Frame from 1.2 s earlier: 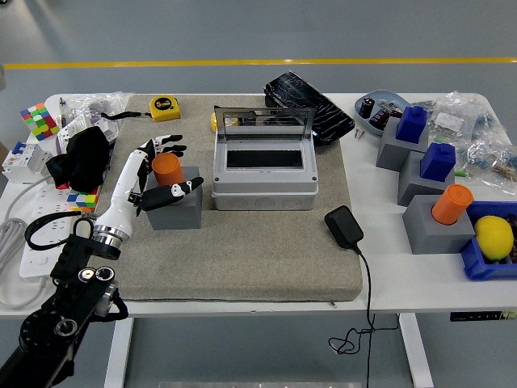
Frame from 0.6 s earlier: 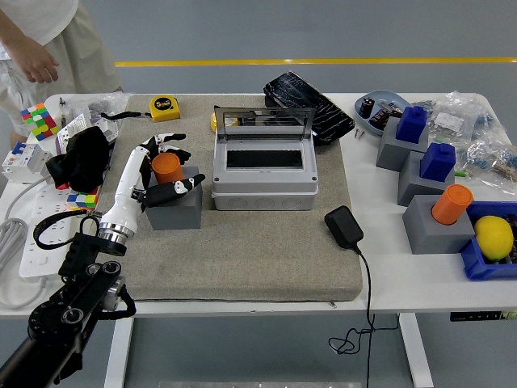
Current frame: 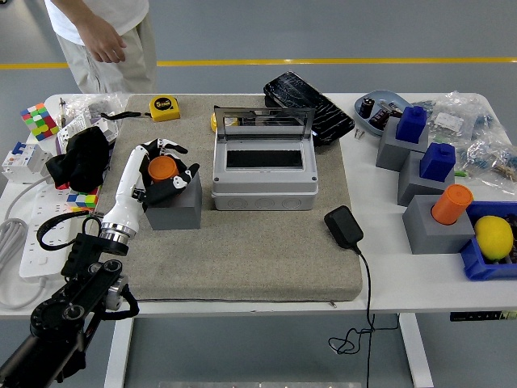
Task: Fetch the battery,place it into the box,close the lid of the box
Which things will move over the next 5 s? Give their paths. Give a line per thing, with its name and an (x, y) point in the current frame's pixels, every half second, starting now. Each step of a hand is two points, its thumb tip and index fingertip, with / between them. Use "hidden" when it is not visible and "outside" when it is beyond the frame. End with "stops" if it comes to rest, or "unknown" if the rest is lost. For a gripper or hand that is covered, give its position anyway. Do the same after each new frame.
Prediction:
orange cylindrical battery: (166, 175) (167, 176) (187, 167) (229, 158) (265, 166) (247, 158) (250, 158) (265, 160) (271, 160) stops
black and white robot hand: (198, 166)/(187, 151) (197, 159)/(188, 155) (220, 150)/(209, 152) (266, 155)/(257, 142) (305, 183)/(302, 142) (283, 177)/(284, 134) (279, 176)/(291, 132) (293, 181)/(307, 126) (291, 161)/(294, 104) (281, 136)/(273, 86) (301, 162)/(292, 110)
human hand on the left: (126, 46)/(124, 61) (205, 57)/(209, 69) (225, 79)/(227, 92) (228, 82)/(228, 95) (230, 83)/(228, 95) (230, 83)/(228, 95) (230, 83)/(229, 95) (227, 74)/(226, 89) (185, 72)/(183, 85) (136, 72)/(132, 79) (152, 50)/(149, 57)
human hand on the right: outside outside outside outside outside outside outside (240, 2)/(243, 8) (245, 24)/(248, 34) (249, 63)/(253, 77) (238, 107)/(248, 118)

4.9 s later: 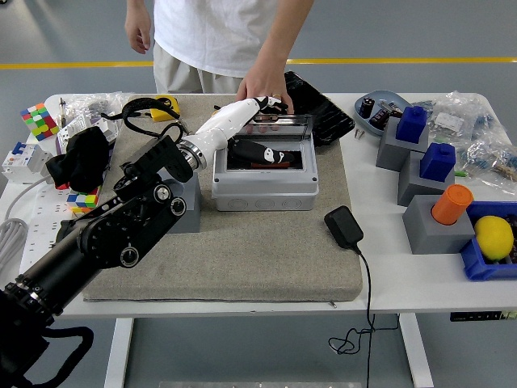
transparent hinged box lid: (265, 127) (267, 145) (269, 155) stops
black and white robot hand: (296, 157)/(287, 107) (317, 187)/(311, 135) (315, 179)/(305, 126) (261, 143)/(247, 97) (178, 128)/(167, 98) (155, 138)/(143, 111) (153, 143)/(140, 116) (154, 144)/(139, 118) stops
human hand on the left: (148, 48)/(144, 53) (148, 55)/(145, 62) (132, 40)/(130, 46) (120, 24)/(120, 29) outside outside outside outside outside outside outside
human hand on the right: (239, 103)/(250, 116) (240, 115)/(250, 128) (237, 110)/(249, 119) (232, 103)/(247, 106) outside outside outside outside outside outside outside

